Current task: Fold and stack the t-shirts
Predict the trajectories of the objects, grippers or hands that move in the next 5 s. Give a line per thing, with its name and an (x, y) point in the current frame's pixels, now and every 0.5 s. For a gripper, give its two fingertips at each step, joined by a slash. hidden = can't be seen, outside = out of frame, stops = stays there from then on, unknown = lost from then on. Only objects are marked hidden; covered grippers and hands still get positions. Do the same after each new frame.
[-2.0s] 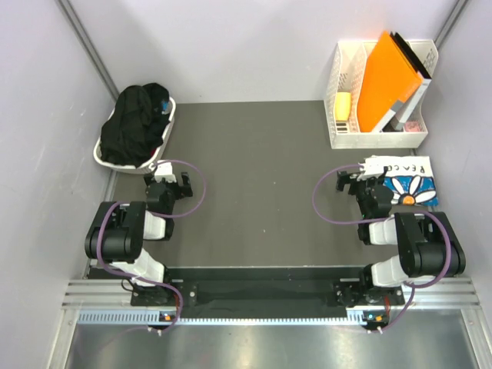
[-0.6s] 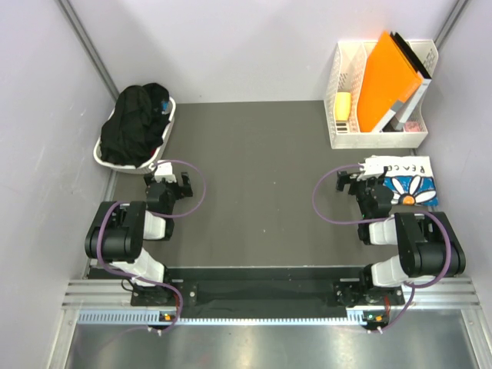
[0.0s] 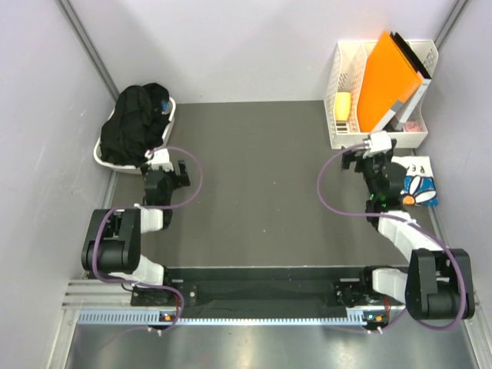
black t-shirt with daisy print: (135, 125) (135, 125) (134, 125) (133, 125) (132, 125) (132, 125) (139, 119) (154, 106) (169, 101) (227, 162) (263, 202)
black t-shirt with blue and brown patches: hidden hidden hidden hidden hidden hidden hidden (151, 102) (161, 96) (219, 143) (254, 174)
robot's left gripper: (161, 170)/(184, 168) (160, 125)/(186, 136) (138, 90)/(163, 102) (124, 103)/(142, 119) (117, 114)/(131, 125) (132, 131)/(133, 131) (132, 116)/(132, 116) (181, 74)/(181, 74) (186, 70)/(186, 70) (221, 96)/(226, 101) (209, 105)/(216, 112)
robot's right gripper: (344, 146)/(373, 140) (343, 128)/(367, 107) (348, 135)/(370, 116) (338, 139)/(359, 119) (334, 140)/(355, 121) (328, 144)/(347, 122) (322, 146)/(340, 123) (314, 139)/(332, 116) (315, 143)/(333, 120) (312, 129)/(334, 108) (310, 133)/(332, 112)

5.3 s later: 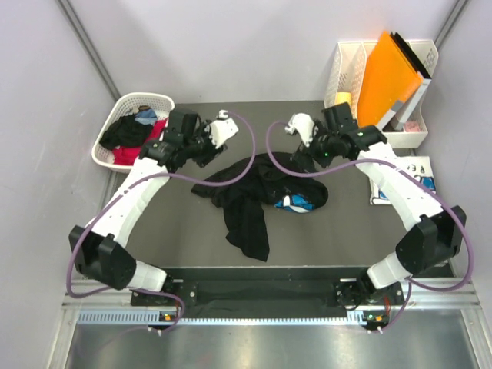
black t-shirt with daisy print: (263, 202) (263, 202) (263, 202) (263, 202) (260, 197) (240, 169) (215, 147) (180, 139) (144, 130) (133, 129) (135, 132)
robot's left gripper: (208, 143)/(215, 154) (211, 161)/(217, 174) (225, 178)/(230, 193) (229, 187)/(234, 201) (234, 197)/(234, 197) (235, 124)/(235, 124) (172, 67)/(172, 67) (105, 2)/(105, 2) (94, 68)/(94, 68) (113, 78)/(120, 87) (106, 79)/(124, 102)
robot's right gripper: (304, 171)/(318, 149) (308, 188)/(320, 166) (319, 163)/(338, 143) (321, 148)/(342, 128) (322, 147)/(342, 128) (320, 149)/(340, 130) (323, 142)/(345, 123) stops

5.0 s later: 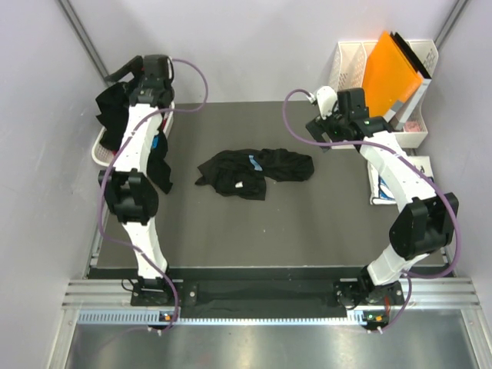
black t-shirt with daisy print: (135, 132) (136, 135) (134, 138) (134, 135) (133, 133) (133, 133) (133, 132) (133, 126) (131, 121) (129, 123) (128, 126)
robot's left gripper: (106, 80)/(124, 104) (116, 118)/(134, 137) (115, 142)/(136, 155) (141, 111)/(164, 126) (156, 155)/(166, 175) (158, 162)/(163, 183) (162, 162)/(164, 181) (158, 163)/(158, 163) (142, 102)/(142, 102) (116, 128)/(116, 128) (109, 153)/(109, 154)

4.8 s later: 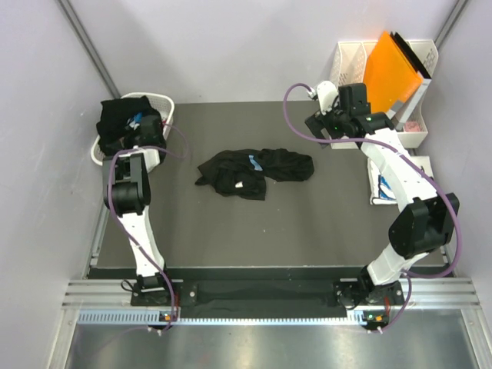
robot's left gripper: (107, 146)/(107, 146) (101, 135)/(115, 153) (126, 100)/(148, 116) (179, 156)/(196, 173) (171, 161)/(192, 173) (171, 160)/(193, 173) (171, 160)/(193, 172) (174, 159)/(195, 171) (192, 166)/(210, 176) (152, 148)/(178, 155) (147, 152)/(174, 161)
robot's right gripper: (319, 137)/(342, 120) (319, 137)/(342, 120) (318, 138)/(341, 121) (309, 154)/(325, 133) (276, 158)/(284, 134) (262, 164)/(266, 148) (257, 169)/(262, 148) (259, 162)/(267, 140) (275, 148)/(287, 129) (263, 160)/(271, 141) (254, 172)/(259, 157)

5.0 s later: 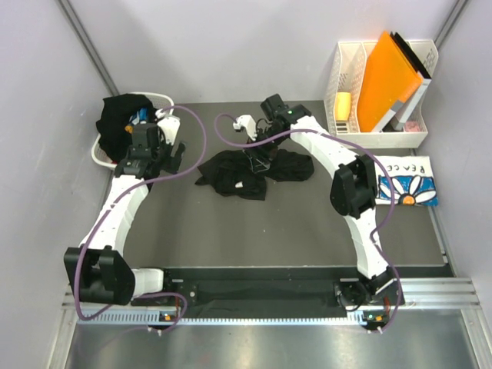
black t-shirt with blue and brown patches: (254, 172) (254, 172) (254, 172) (254, 172) (254, 172) (254, 172) (254, 172) (254, 172) (254, 172) (255, 170) (259, 161)
robot's left gripper: (147, 152)/(173, 161) (147, 152)/(173, 162) (147, 153)/(173, 164) (148, 153)/(174, 164) (149, 153)/(175, 164) (149, 153)/(174, 164) (151, 153)/(177, 165) (153, 154)/(179, 166) (155, 155)/(180, 166) (155, 155)/(180, 166) (160, 156)/(184, 168)
robot's right gripper: (254, 172)/(259, 158) (256, 166)/(256, 165) (254, 169)/(260, 155) (251, 176)/(258, 163) (249, 182)/(256, 172) (256, 168)/(256, 168) (255, 171)/(263, 155) (264, 191)/(268, 173) (269, 186)/(270, 177) (269, 174)/(269, 174) (278, 103)/(278, 102)

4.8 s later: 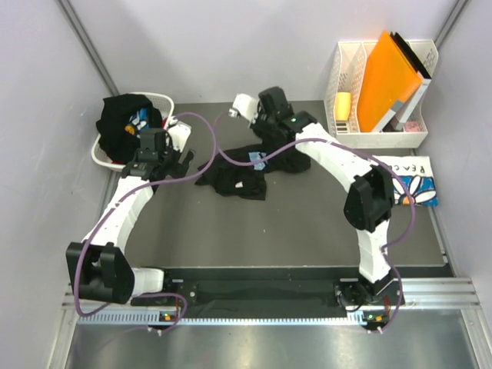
black t-shirt with blue and brown patches: (257, 164) (265, 156) (277, 152) (277, 152) (278, 152) (279, 151) (280, 149) (265, 141) (258, 148) (245, 152) (247, 157)
robot's left gripper: (158, 156)/(182, 168) (162, 153)/(186, 166) (169, 151)/(192, 164) (217, 173)/(232, 190) (233, 166)/(246, 184) (247, 174)/(257, 192) (247, 177)/(247, 177) (193, 145)/(193, 145) (177, 123)/(177, 123) (183, 105)/(183, 105) (221, 110)/(221, 110)
robot's right gripper: (269, 122)/(269, 121) (319, 85)/(319, 85) (335, 77)/(335, 77) (334, 83)/(335, 83) (337, 85)/(337, 84) (336, 83)/(336, 83) (336, 81)/(336, 80) (339, 86)/(339, 85) (323, 144)/(323, 144) (308, 177)/(308, 177) (270, 181)/(270, 181)

